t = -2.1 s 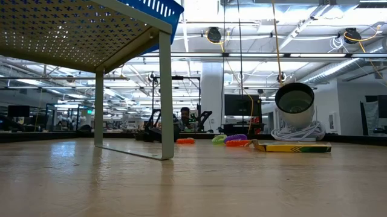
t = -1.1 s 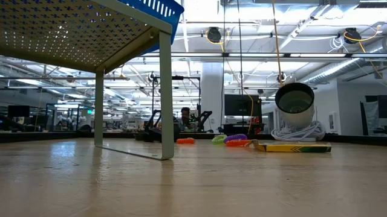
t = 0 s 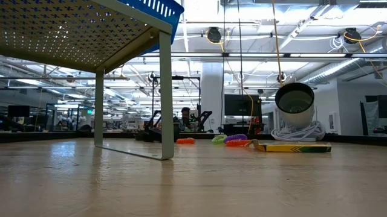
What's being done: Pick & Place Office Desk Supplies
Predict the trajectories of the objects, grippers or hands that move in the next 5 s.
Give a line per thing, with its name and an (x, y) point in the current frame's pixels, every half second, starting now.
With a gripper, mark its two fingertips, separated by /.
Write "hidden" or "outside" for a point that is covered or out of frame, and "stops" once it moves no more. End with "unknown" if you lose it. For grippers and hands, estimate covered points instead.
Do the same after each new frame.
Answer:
yellow and green crayon box: (293, 147) (293, 147) (293, 147) (293, 147) (293, 147) (293, 147) (293, 147) (289, 147) (286, 145) (266, 125) (252, 35)
orange spiral band: (238, 143) (238, 143) (238, 143) (238, 143) (238, 143) (238, 143) (238, 143) (238, 143) (238, 143) (226, 143) (223, 143)
robot's right gripper: outside outside outside outside outside (270, 88)/(265, 91) (267, 146)/(257, 140) (257, 154)/(259, 144) (256, 148)/(257, 147) (233, 115)/(233, 115) outside

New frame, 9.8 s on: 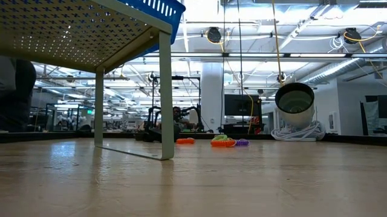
robot's left gripper: outside outside outside outside (138, 32)/(140, 25) (153, 66)/(159, 62) (177, 92)/(183, 89) (170, 113)/(181, 111) (173, 123)/(187, 120) (182, 124)/(192, 122) (169, 122)/(176, 121)
robot's right gripper: outside outside (233, 2)/(231, 5) (236, 61)/(236, 63) (235, 79)/(235, 80) (235, 82)/(236, 82) (237, 85)/(237, 85) stops

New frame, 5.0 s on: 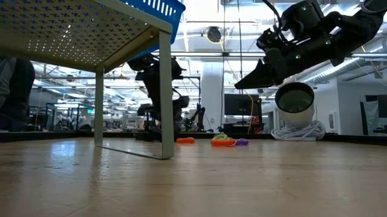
robot's left gripper: (169, 122)/(176, 121) (172, 129)/(177, 128) (169, 129)/(169, 129) (179, 125)/(179, 125) (195, 81)/(195, 81) outside outside outside outside outside (44, 0)/outside

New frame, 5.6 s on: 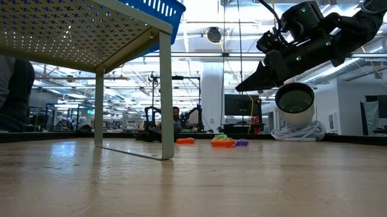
black desk accessory: (167, 132) (167, 132) (167, 132) (167, 132) (167, 132) (167, 132) (166, 132) (164, 132) (162, 132) (161, 131) (174, 115)
robot's left gripper: (19, 5)/outside outside outside outside (153, 43)/(165, 38) (178, 94)/(190, 93) (176, 120)/(188, 120) (167, 128)/(178, 129) (160, 130)/(171, 132) (168, 130)/(169, 130) (185, 116)/(186, 116)

